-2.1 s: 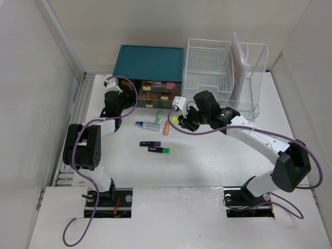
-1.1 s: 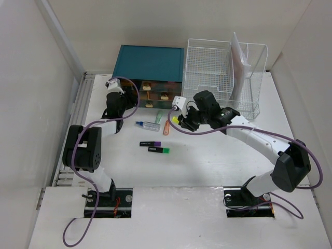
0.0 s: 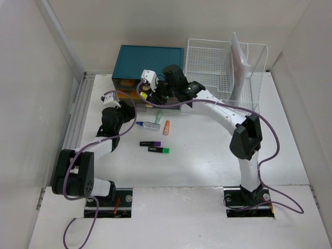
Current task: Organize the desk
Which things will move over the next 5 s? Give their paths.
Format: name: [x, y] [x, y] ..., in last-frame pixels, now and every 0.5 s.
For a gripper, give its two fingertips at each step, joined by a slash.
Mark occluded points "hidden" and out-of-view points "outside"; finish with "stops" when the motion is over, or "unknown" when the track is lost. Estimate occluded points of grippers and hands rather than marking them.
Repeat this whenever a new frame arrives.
yellow highlighter: [150, 99] [142, 101] [138, 96] [134, 96] [135, 104] stops
robot's left gripper: [127, 109]/[134, 107] [127, 111]/[133, 109] [126, 112]/[135, 109] [124, 113]/[136, 110] [123, 114]/[136, 110] [123, 118]/[133, 115] [136, 128]/[144, 128] [130, 126]/[139, 124] [118, 124]/[127, 120] [115, 127]/[125, 122] [114, 128]/[123, 123]
robot's right gripper: [149, 101]/[151, 97] [141, 104]/[142, 100] [136, 99]/[138, 95] [133, 100]/[134, 96] [132, 102]/[135, 93] [144, 97]/[147, 87] [167, 141]/[164, 132] [165, 147]/[162, 139] [162, 153]/[162, 145] stops

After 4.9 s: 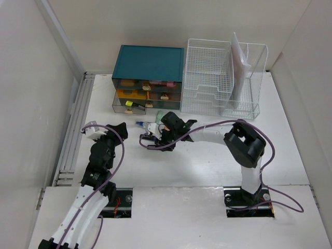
green highlighter: [158, 147] hidden hidden hidden [137, 98] stops
purple highlighter: [150, 138] [150, 138] [150, 138] [150, 138] [150, 138] [150, 138] [149, 138] [149, 138] [149, 133] [148, 117] [143, 107]
robot's left gripper: [114, 128]/[123, 123] [114, 128]/[123, 123] [114, 130]/[124, 124] [114, 129]/[124, 124] [114, 129]/[123, 124] [115, 129]/[124, 124] [114, 129]/[124, 124] [114, 129]/[123, 124] [114, 129]/[124, 125] [117, 130]/[127, 125] [119, 122]/[129, 117]
robot's right gripper: [162, 150]/[162, 146] [152, 116]/[153, 111] [141, 102]/[142, 98] [136, 96]/[138, 89] [142, 112]/[144, 104] [154, 144]/[153, 139] [152, 144]/[152, 139] [153, 143]/[154, 137] [153, 141]/[154, 137] [154, 116]/[155, 112] [147, 100]/[148, 96]

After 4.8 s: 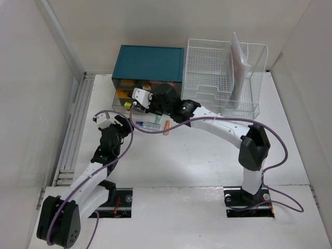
purple highlighter: [145, 108] [141, 105] [138, 103] [137, 103] [136, 102] [136, 101] [137, 99] [137, 98] [137, 96] [137, 95] hidden
robot's left gripper: [119, 124]/[129, 118] [120, 121]/[130, 116] [120, 121]/[130, 116] [121, 120]/[131, 115] [121, 114]/[129, 108] [123, 111]/[130, 106] [124, 110]/[131, 105] [124, 108]/[130, 104] [124, 106]/[129, 101] [124, 104]/[129, 100] [124, 101]/[130, 97]
robot's right gripper: [150, 105]/[151, 101] [141, 95]/[142, 91] [138, 101]/[140, 95] [139, 101]/[142, 95] [159, 97]/[162, 93] [157, 111]/[171, 104] [156, 105]/[171, 102] [155, 97]/[168, 95] [159, 97]/[170, 97] stops

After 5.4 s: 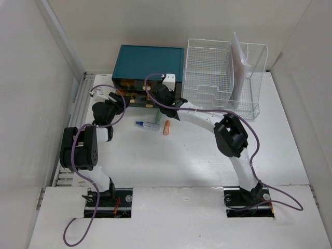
clear drawer with red contents: [165, 96] [165, 96] [165, 96] [165, 96] [165, 98] [164, 101] [164, 103] stops
robot's left gripper: [124, 100]/[129, 96] [124, 98]/[130, 94] [124, 96]/[129, 92] [124, 96]/[130, 91] [125, 95]/[130, 91] [125, 96]/[130, 91] [125, 97]/[130, 93] [122, 99]/[129, 93] [122, 105]/[129, 102] [132, 115]/[141, 113] [122, 118]/[132, 114]
robot's right gripper: [161, 97]/[169, 98] [162, 97]/[169, 97] [162, 97]/[169, 97] [162, 98]/[169, 98] [161, 103]/[168, 103] [161, 110]/[168, 110] [160, 116]/[167, 115] [155, 117]/[172, 114] [157, 126]/[172, 118] [159, 144]/[157, 131] [156, 146]/[154, 140]

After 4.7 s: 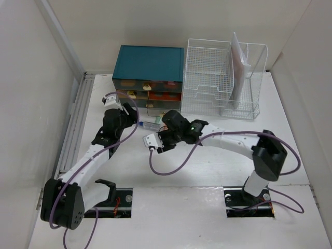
robot's left gripper: [126, 115]/[137, 112] [118, 118]/[128, 114] [105, 126]/[115, 116] [93, 139]/[98, 125] [90, 140]/[93, 126] stops
robot's right gripper: [159, 148]/[156, 141] [151, 138]/[151, 132] [148, 132]/[148, 126] [146, 130]/[147, 124] [146, 130]/[147, 124] [147, 130]/[147, 123] [146, 126]/[147, 119] [144, 123]/[145, 117] [140, 119]/[140, 119] stops

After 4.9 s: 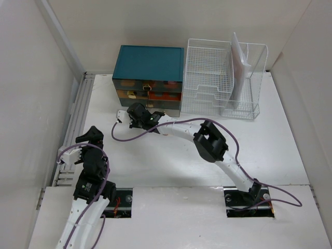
clear bottle with blue cap: hidden hidden hidden [161, 145] [164, 144] hidden hidden [165, 143] [160, 131] [154, 106] [157, 104]
robot's left gripper: [90, 140]/[92, 127] [89, 141]/[92, 127] [89, 141]/[92, 127] [89, 141]/[91, 127] [89, 141]/[91, 127] [89, 141]/[92, 127] [90, 140]/[93, 127] [90, 140]/[93, 127] [90, 140]/[94, 127] [91, 139]/[95, 126] [95, 135]/[104, 123]
robot's right gripper: [142, 119]/[142, 119] [143, 116]/[143, 116] [144, 121]/[144, 121] [145, 134]/[145, 134] [146, 137]/[143, 130] [171, 149]/[163, 140] [172, 146]/[167, 139] [170, 146]/[166, 140] [168, 144]/[166, 139] [156, 106]/[156, 100] [163, 97]/[164, 92]

